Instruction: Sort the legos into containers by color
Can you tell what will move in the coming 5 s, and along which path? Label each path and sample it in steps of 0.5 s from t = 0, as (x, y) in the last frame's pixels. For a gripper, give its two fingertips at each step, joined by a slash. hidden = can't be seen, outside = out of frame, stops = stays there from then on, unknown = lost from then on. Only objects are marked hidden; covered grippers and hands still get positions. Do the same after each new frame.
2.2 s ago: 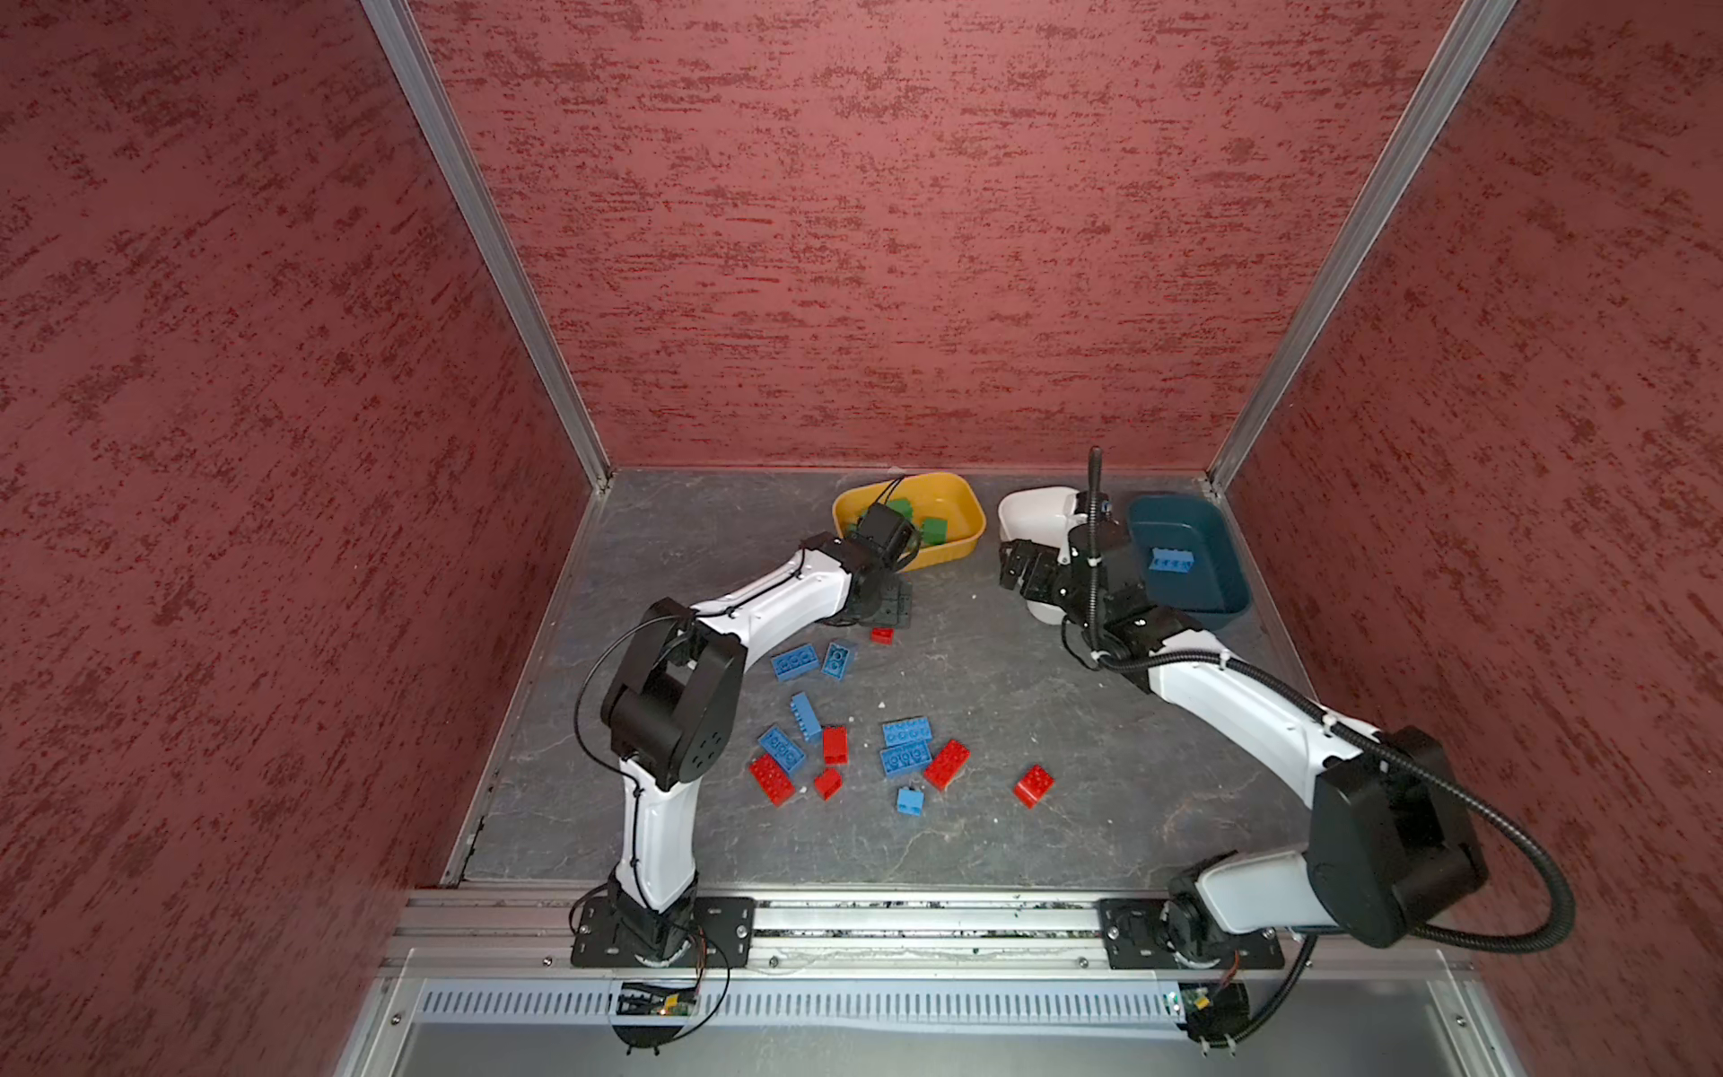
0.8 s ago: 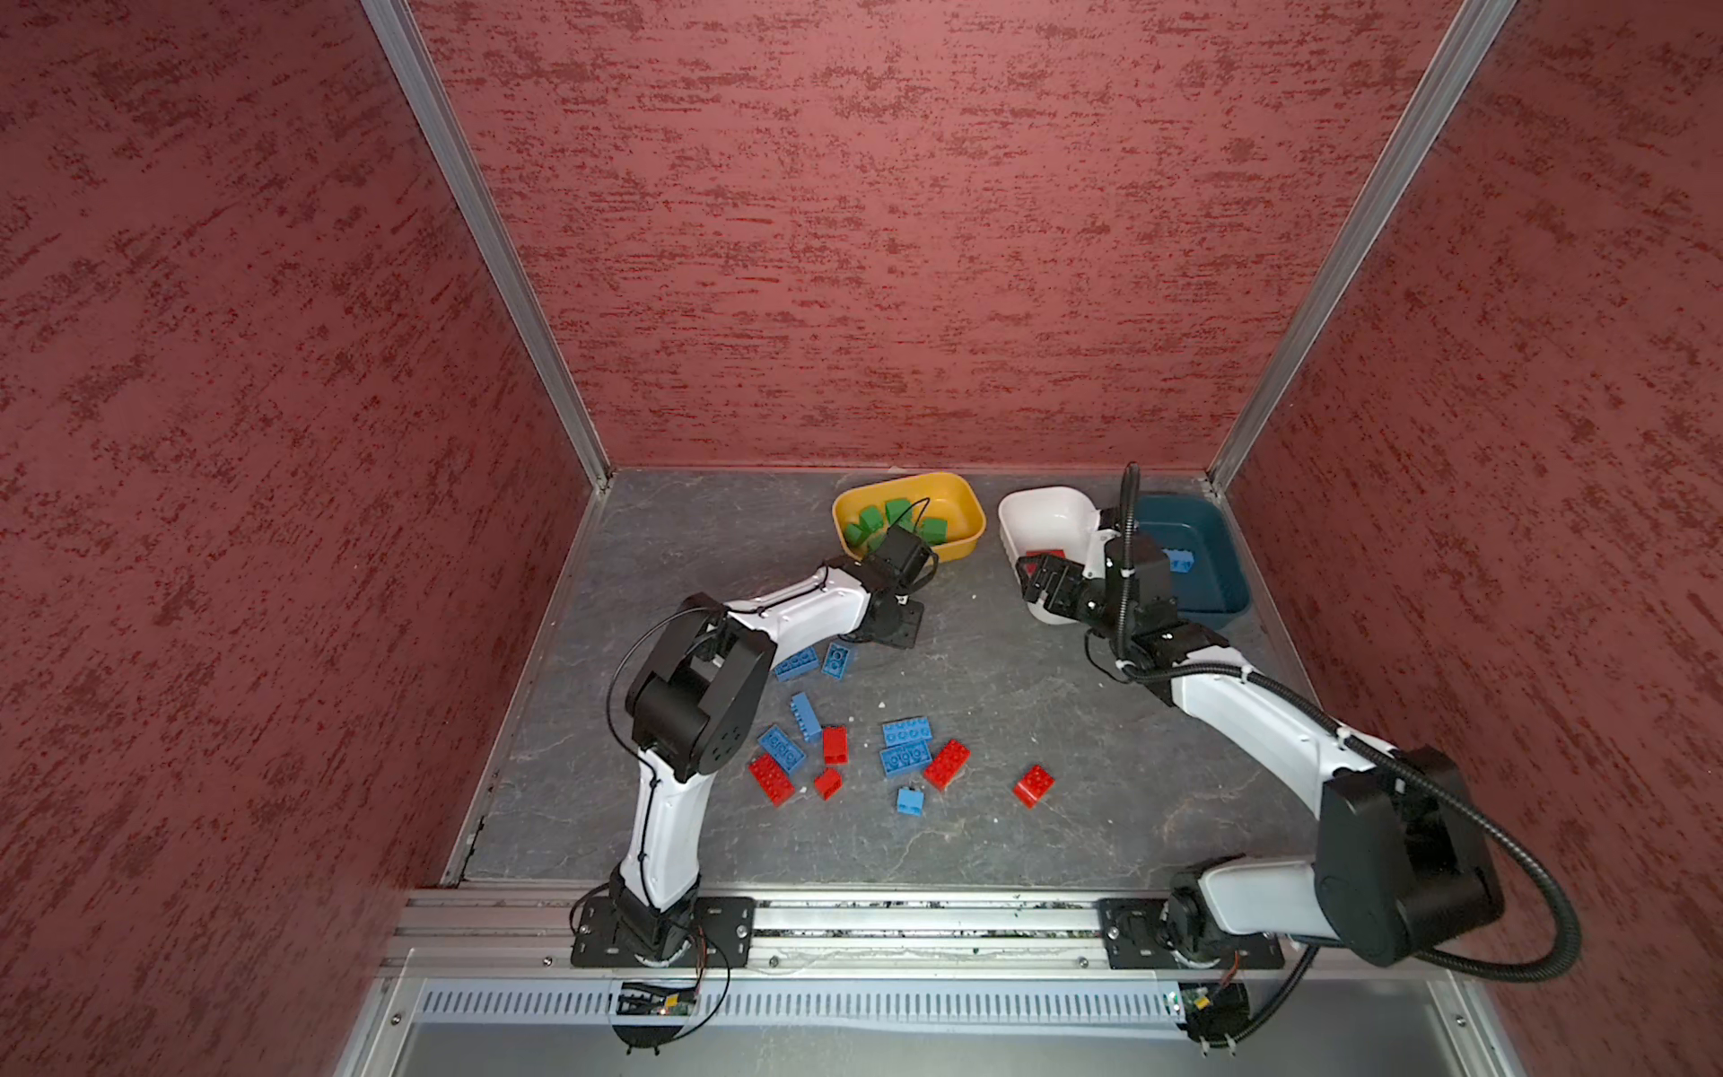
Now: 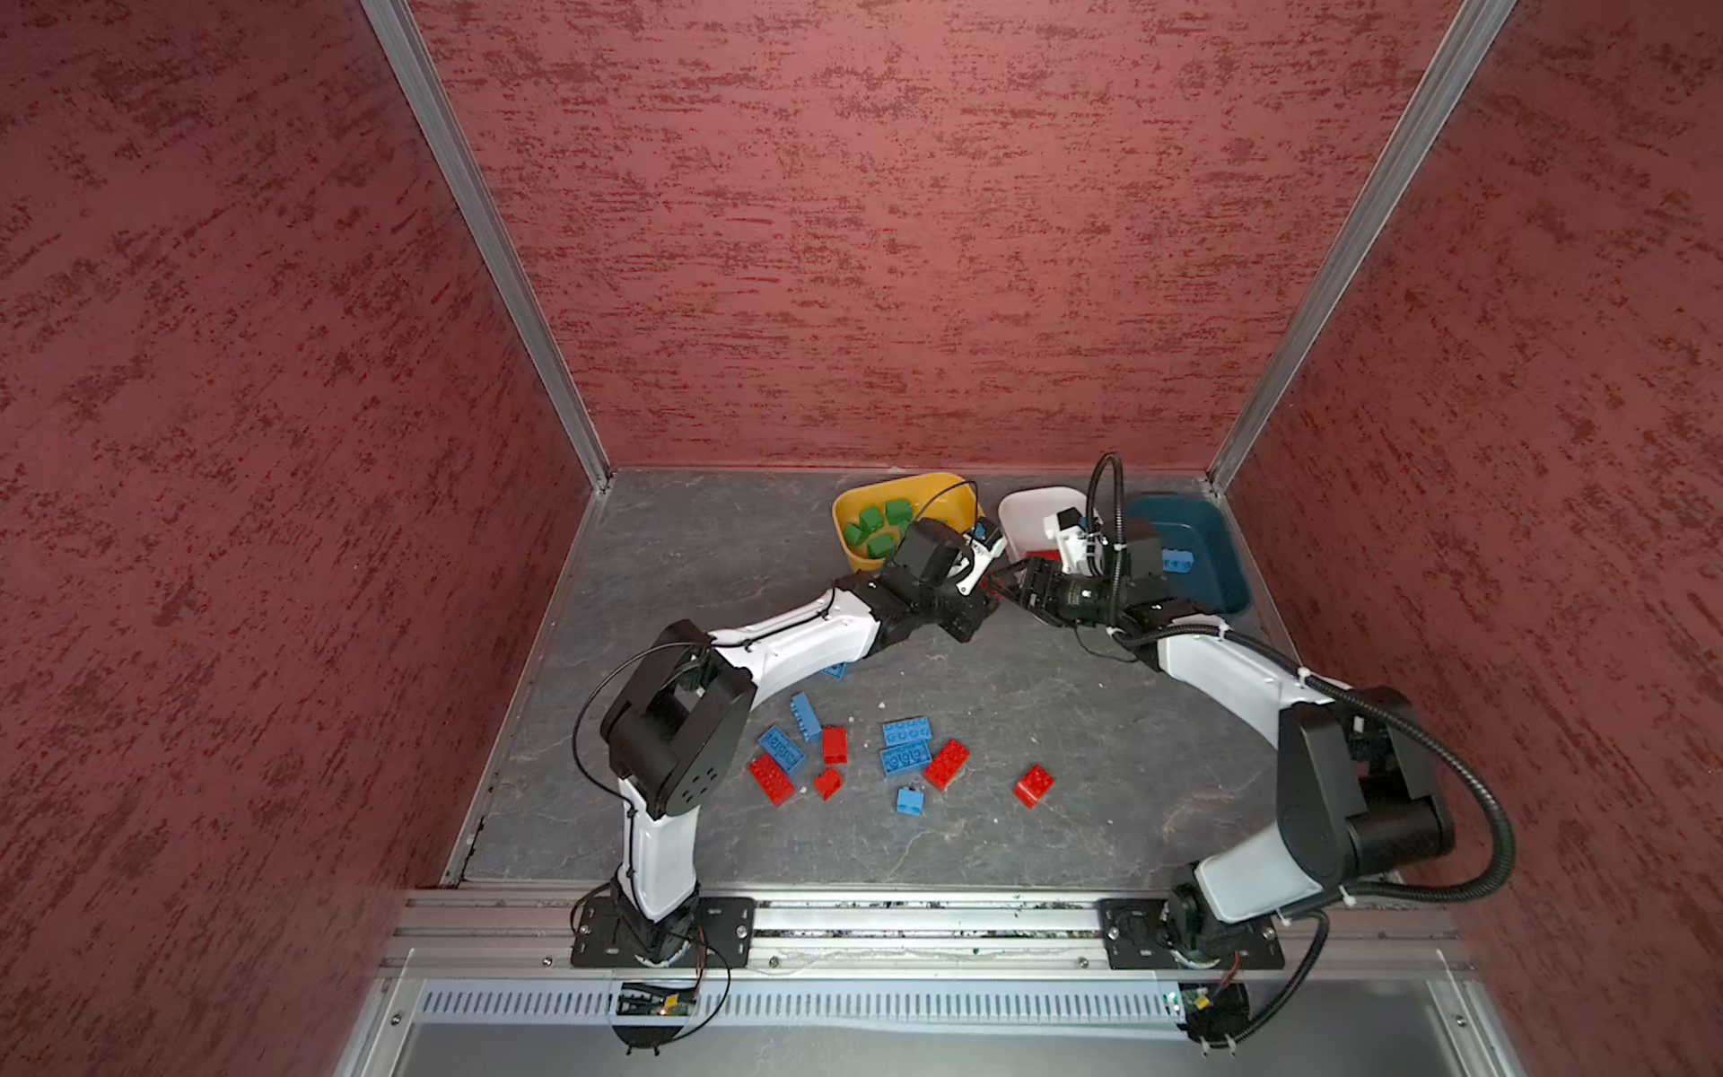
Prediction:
small red brick: hidden (1004, 584) hidden (958, 681) (961, 681) hidden hidden hidden hidden hidden (1053, 592)
robot's left gripper: (981, 593)/(997, 605) (991, 595)/(1006, 608) (968, 571)/(1016, 609) (908, 588)/(963, 617) (846, 569)/(907, 577) (833, 576)/(894, 578) (832, 576)/(894, 577) (818, 568)/(877, 558) (811, 575)/(869, 562) (821, 577)/(877, 566) (827, 597)/(880, 587)
robot's right gripper: (987, 578)/(1006, 590) (987, 583)/(995, 589) (1008, 573)/(1009, 573) (1037, 531)/(1039, 533) (941, 657)/(992, 657) (941, 691)/(981, 683) (946, 683)/(974, 675) (1024, 571)/(1053, 573) (1040, 552)/(1087, 559) (1025, 670)/(1079, 685) (1007, 785)/(1063, 811)

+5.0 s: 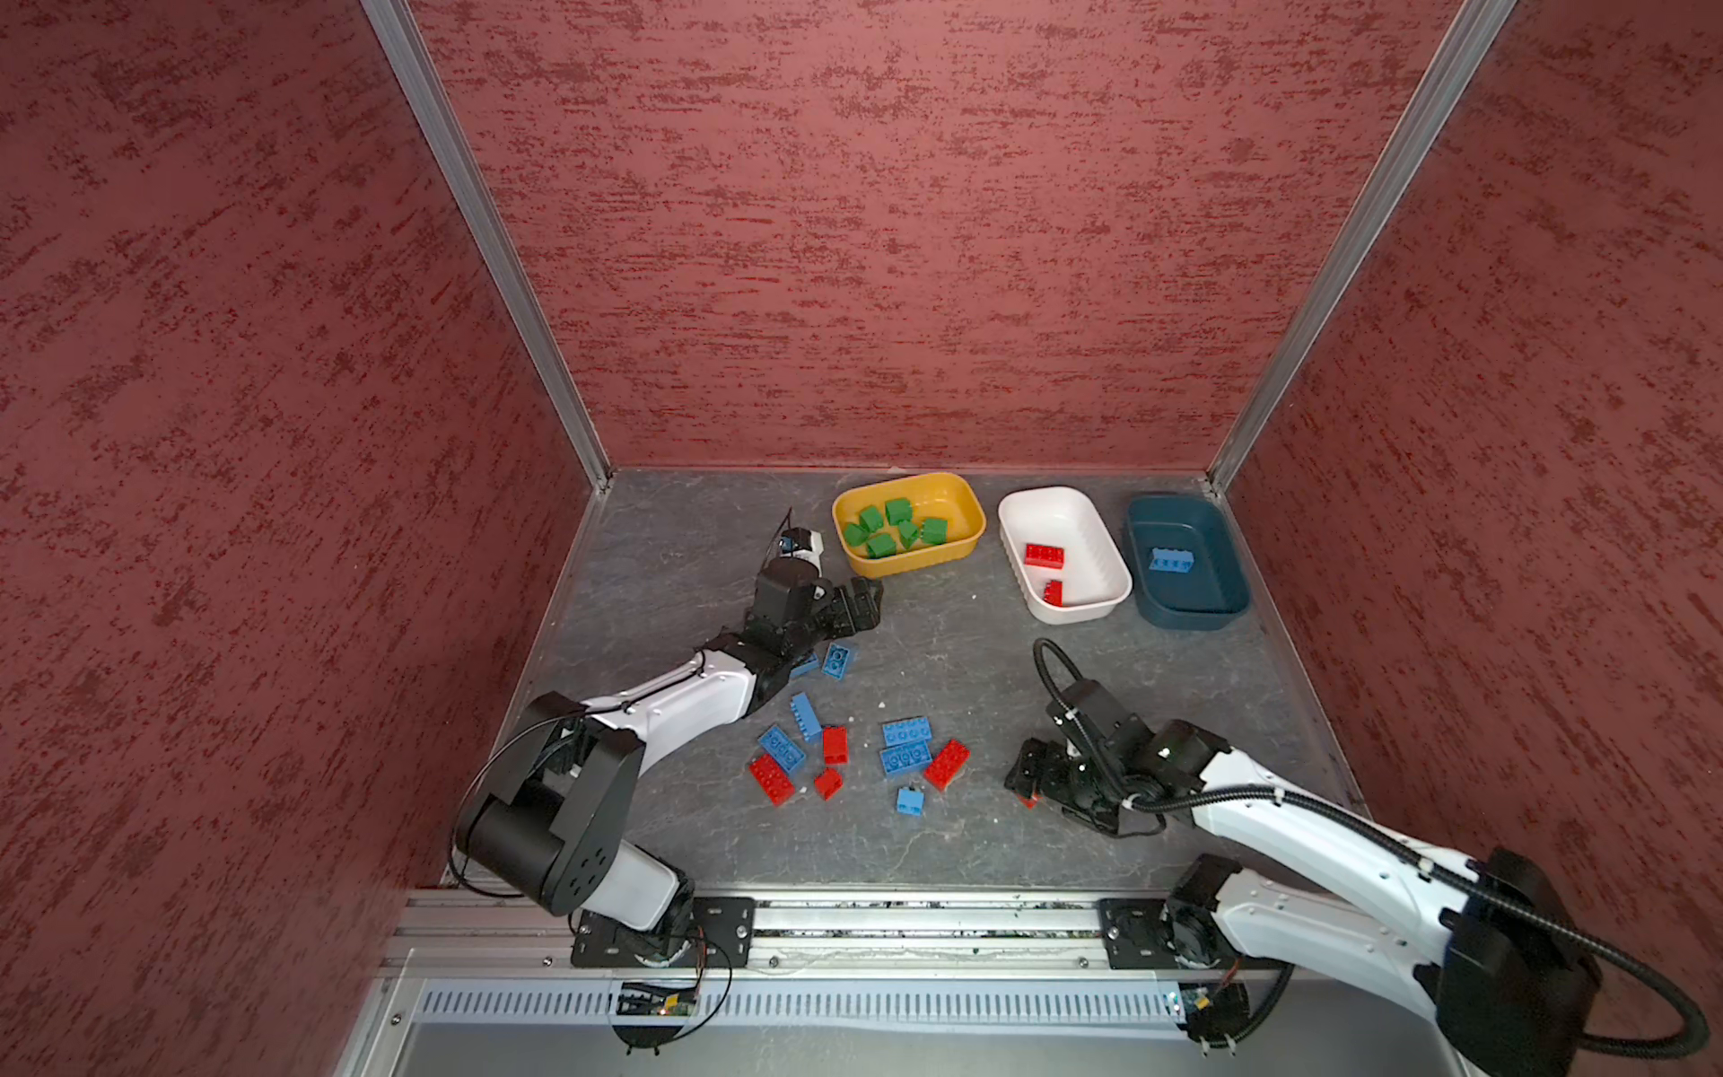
square red brick: (1034, 784) (1026, 782) (1013, 778) hidden hidden hidden (1081, 572) (1093, 571) hidden hidden (1093, 571)
robot's left gripper: (827, 597)/(880, 587) (828, 598)/(881, 586) (829, 597)/(882, 585) (828, 587)/(883, 575) (819, 579)/(875, 566) (789, 583)/(848, 565) (768, 619)/(826, 598) (773, 652)/(819, 643) (792, 675)/(833, 674) (793, 677)/(813, 679) (839, 620)/(859, 624)
robot's right gripper: (1007, 785)/(1063, 811) (989, 785)/(1043, 807) (988, 760)/(1022, 767) (1001, 751)/(1023, 751) (1037, 610)/(1058, 614) (1062, 552)/(1082, 555) (1047, 537)/(1102, 546) (1050, 538)/(1110, 551) (1048, 547)/(1108, 560) (1049, 543)/(1110, 557) (1036, 529)/(1092, 543)

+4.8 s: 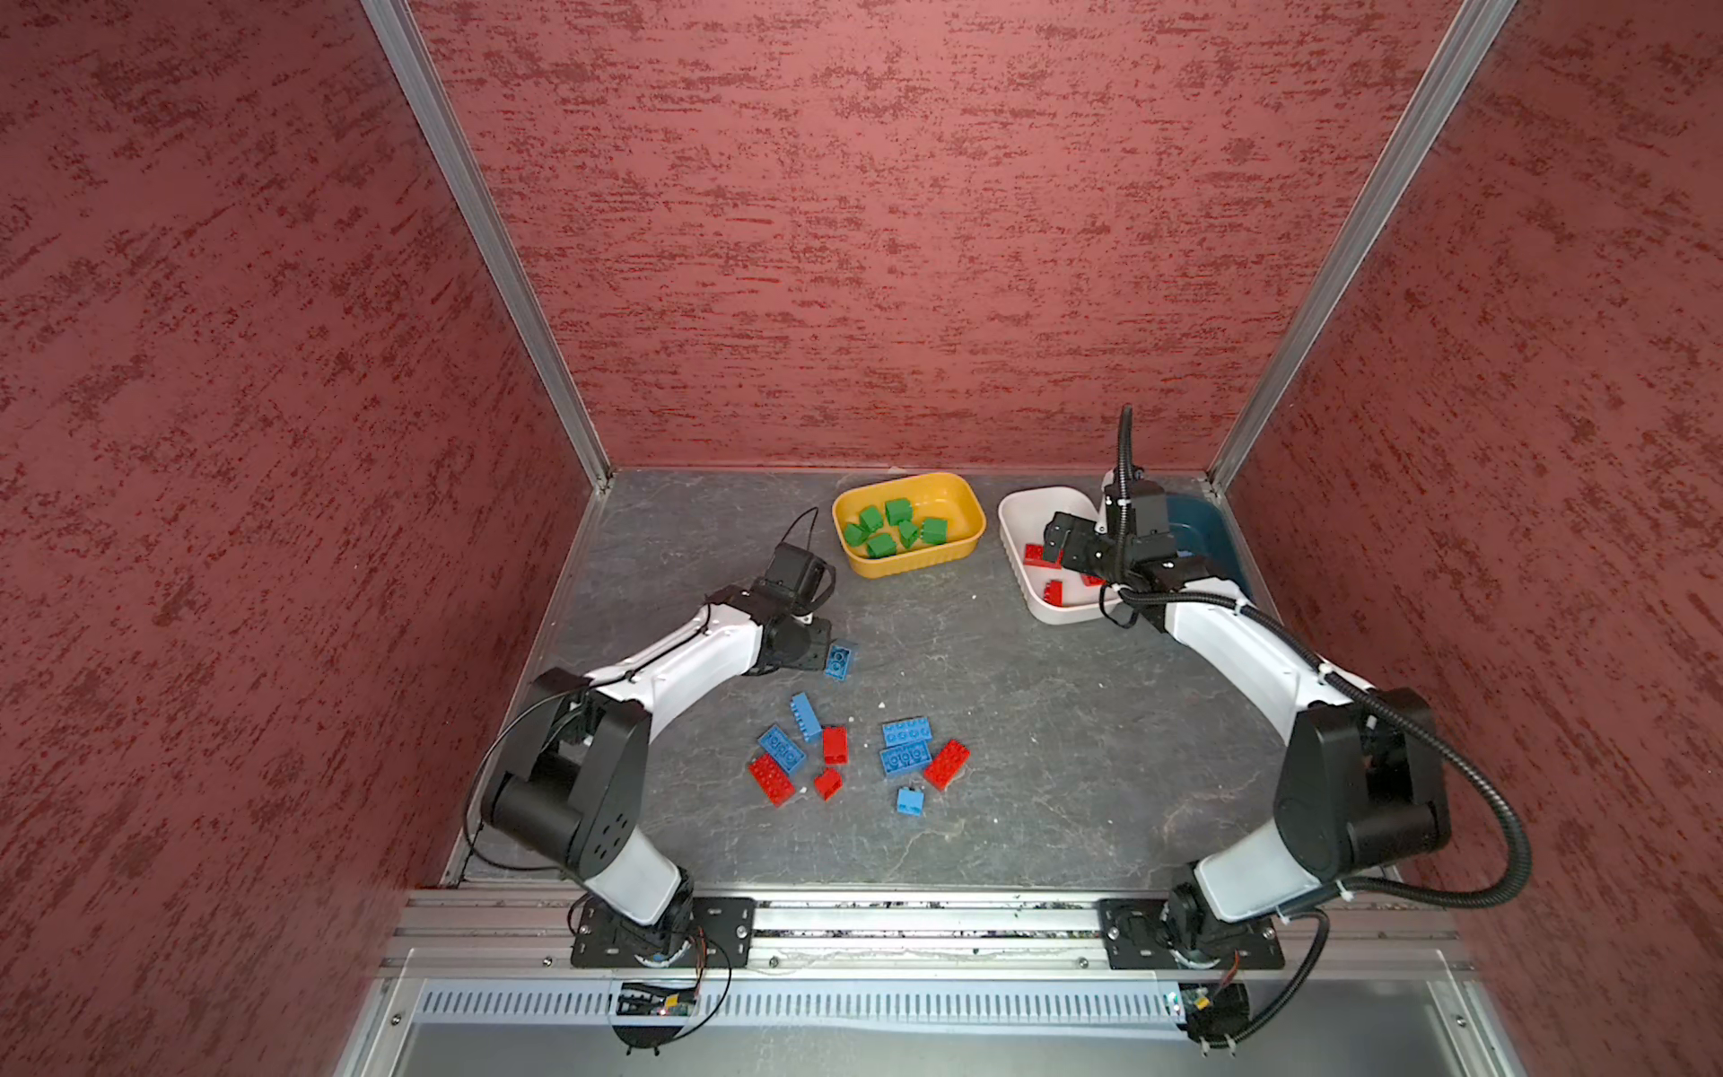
long blue brick: hidden (923, 574) (972, 568) (984, 568) (1088, 559) hidden (1176, 590) (1176, 590) (1176, 590) (1176, 590) hidden
small blue brick: (837, 660) (837, 660) (837, 660) (837, 660) (837, 660) (837, 660) (837, 660) (837, 660) (840, 657) (855, 640) (899, 583)
robot's left gripper: (797, 649)/(817, 652) (914, 588)/(932, 596) (966, 576)/(981, 588) (974, 581)/(988, 595) (925, 557)/(976, 590) (815, 563)/(877, 569) (806, 629)/(867, 636) (827, 658)/(872, 667) (837, 650)/(861, 655) (848, 613)/(868, 613) (887, 569)/(905, 562)
robot's right gripper: (1047, 530)/(1107, 546) (1015, 528)/(1065, 541) (985, 551)/(1017, 559) (970, 571)/(980, 574) (1074, 530)/(1085, 535) (1196, 543)/(1209, 551) (1173, 539)/(1227, 570) (1171, 535)/(1226, 569) (1171, 529)/(1226, 565) (1101, 529)/(1155, 554) (1015, 532)/(1063, 538)

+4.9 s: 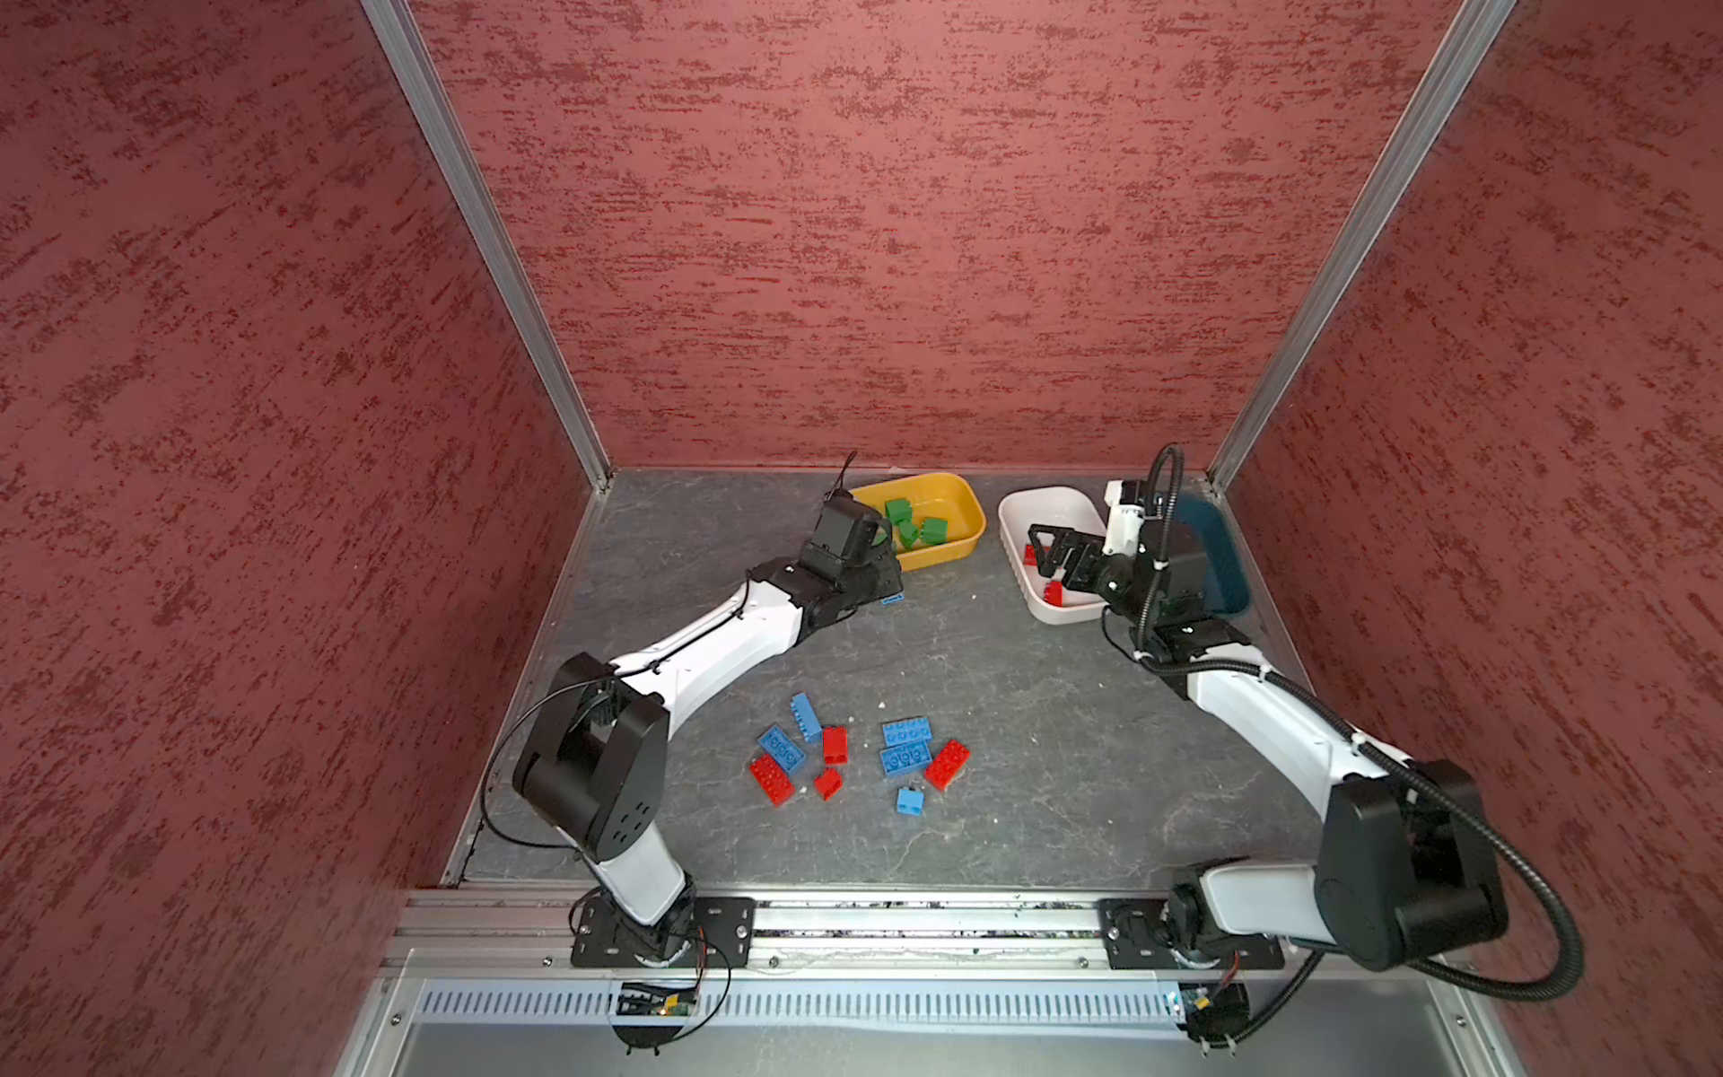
small blue brick: (894, 592) (918, 547) (935, 525) (941, 512) (977, 507) (1099, 509) (1180, 527) (1153, 556) stops
long blue brick: (805, 714) (805, 714) (805, 714) (805, 714) (805, 714) (805, 714) (805, 714) (819, 694) (853, 646) (887, 597) (917, 568)
robot's left gripper: (879, 573)/(898, 567) (908, 534)/(922, 524) (932, 510)/(940, 497) (936, 504)/(941, 490) (936, 505)/(944, 483) (867, 538)/(914, 508) (790, 619)/(854, 602) (778, 706)/(824, 693) (803, 713)/(820, 709) (860, 601)/(875, 597) (912, 553)/(926, 547)
robot's right gripper: (1031, 529)/(1081, 539) (975, 531)/(1007, 548) (955, 495)/(953, 532) (945, 492)/(936, 514) (953, 493)/(947, 507) (1117, 507)/(1119, 521) (1189, 515)/(1202, 528) (1173, 515)/(1204, 544) (1137, 514)/(1186, 543) (1017, 562)/(1061, 568) (920, 578)/(952, 567)

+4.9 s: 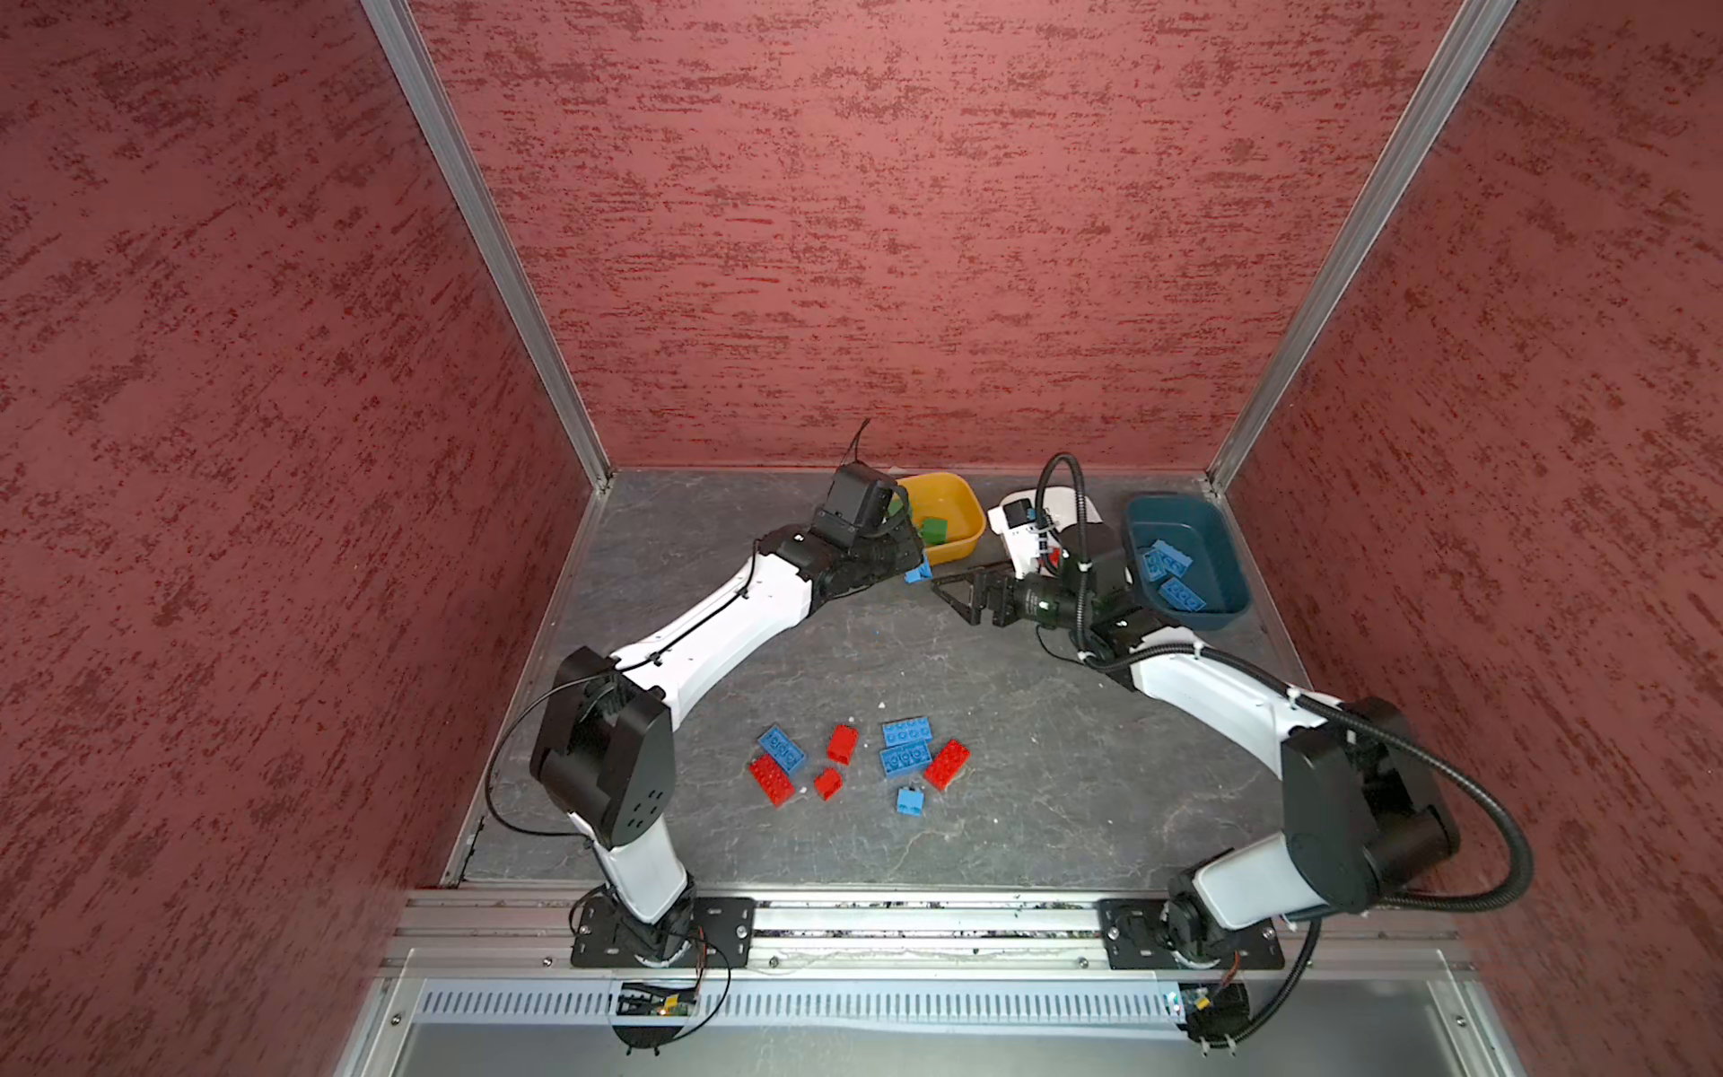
long blue brick: (915, 568) (923, 565) (1069, 536) (1141, 549) (1174, 541) hidden hidden (1185, 536) stops
robot's left gripper: (907, 550)/(921, 544) (916, 547)/(930, 541) (870, 553)/(928, 533) (808, 579)/(862, 550) (794, 583)/(847, 551) (794, 586)/(847, 554) (788, 588)/(839, 554) (789, 590)/(840, 555) (784, 602)/(836, 566) (772, 623)/(826, 588) (801, 655)/(864, 643)
robot's right gripper: (933, 584)/(967, 573) (910, 562)/(922, 557) (1048, 544)/(1063, 549) (1170, 546)/(1188, 555) (1188, 529)/(1224, 541) (1118, 556)/(1166, 570) (975, 662)/(1023, 663) (925, 752)/(973, 728) (921, 778)/(961, 747) (939, 761)/(974, 737) (982, 655)/(1022, 650)

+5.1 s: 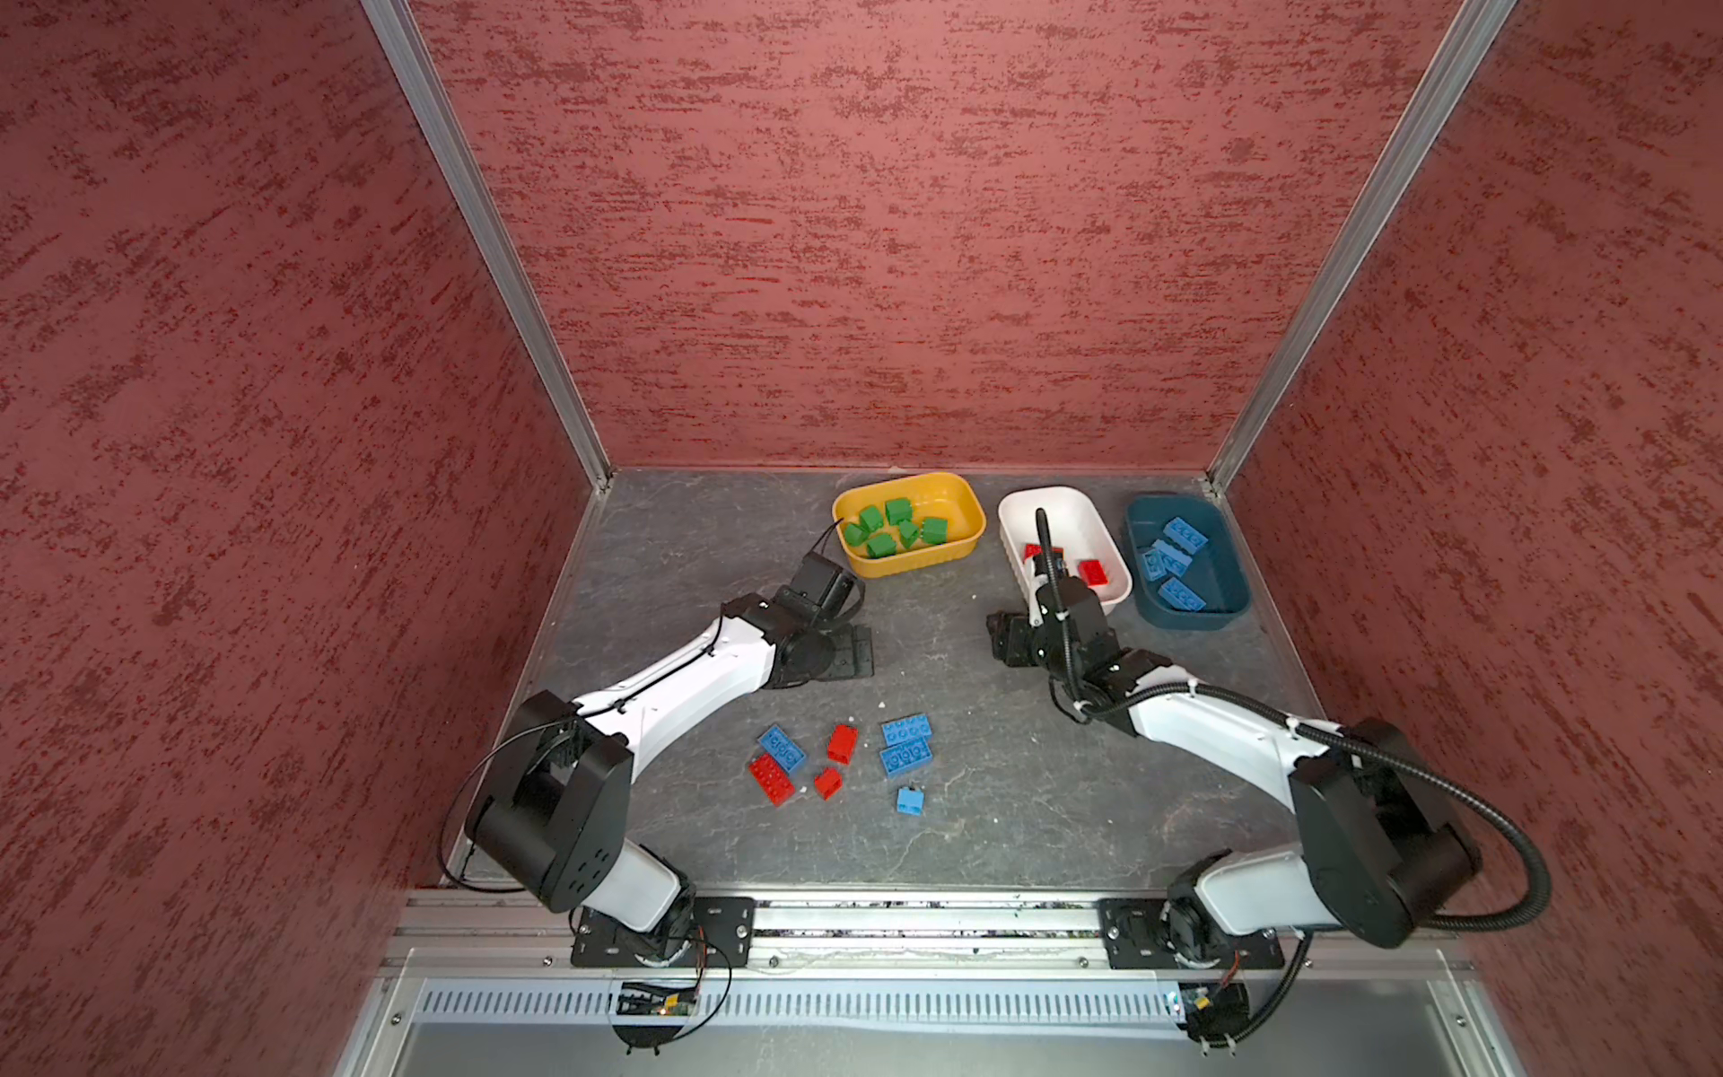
medium red brick: (843, 740) (841, 742) (840, 743) (838, 739) (880, 670) (917, 617) (941, 589) (979, 565) (1039, 557) (1035, 554) hidden
robot's left gripper: (803, 666)/(865, 660) (818, 709)/(867, 713) (820, 733)/(858, 737) (833, 736)/(853, 738) (868, 666)/(888, 664) (935, 580)/(953, 571) (940, 571)/(954, 558) (942, 569)/(963, 550) (887, 555)/(939, 530) (843, 589)/(898, 564) (816, 597)/(871, 569)
robot's right gripper: (990, 621)/(1029, 621) (1037, 509)/(1073, 521) (1035, 490)/(1082, 505) (1040, 505)/(1094, 519) (1004, 562)/(1050, 578) (958, 561)/(996, 569) (944, 576)/(968, 576) (944, 562)/(955, 562) (1055, 543)/(1070, 548) (1048, 543)/(1087, 555) (937, 639)/(992, 639)

